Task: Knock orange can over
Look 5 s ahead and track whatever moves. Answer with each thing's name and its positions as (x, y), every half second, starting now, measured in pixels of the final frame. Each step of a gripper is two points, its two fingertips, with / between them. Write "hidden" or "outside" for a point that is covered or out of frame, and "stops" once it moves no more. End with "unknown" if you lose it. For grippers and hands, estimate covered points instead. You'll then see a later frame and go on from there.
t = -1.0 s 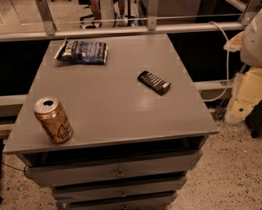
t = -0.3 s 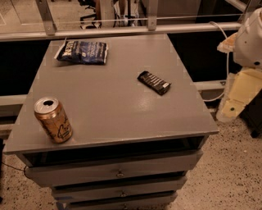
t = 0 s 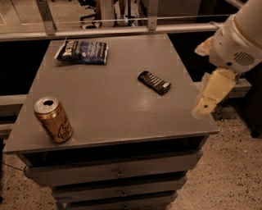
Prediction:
orange soda can: (54, 120) (54, 120) (54, 120) (54, 120) (54, 120) (54, 120) (54, 120) (54, 120) (54, 120) (56, 115) (72, 99)
robot gripper: (197, 114)/(196, 50) (160, 121)/(163, 62) (142, 123)/(147, 65) (133, 123)/(140, 64) (116, 125)/(123, 66) (94, 129)/(101, 68) (72, 132)/(79, 71) (60, 139)/(68, 79) (48, 141)/(56, 93) (50, 130)/(56, 99) (67, 113)/(73, 87)

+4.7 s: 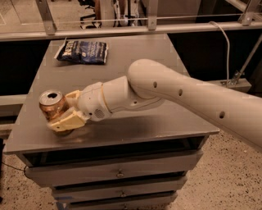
orange soda can: (57, 113) (80, 92) (100, 77) (114, 71) (120, 78) (115, 79) (107, 81) (101, 82) (101, 80) (101, 76) (101, 76)
robot gripper: (51, 126)/(56, 100) (76, 106)/(81, 80) (97, 90)/(100, 67) (113, 82)/(114, 63) (120, 89)/(122, 70) (116, 90)/(118, 70) (109, 94)/(112, 67) (103, 99)/(108, 63) (105, 104)/(109, 57) (111, 106)/(115, 57) (129, 104)/(140, 53)

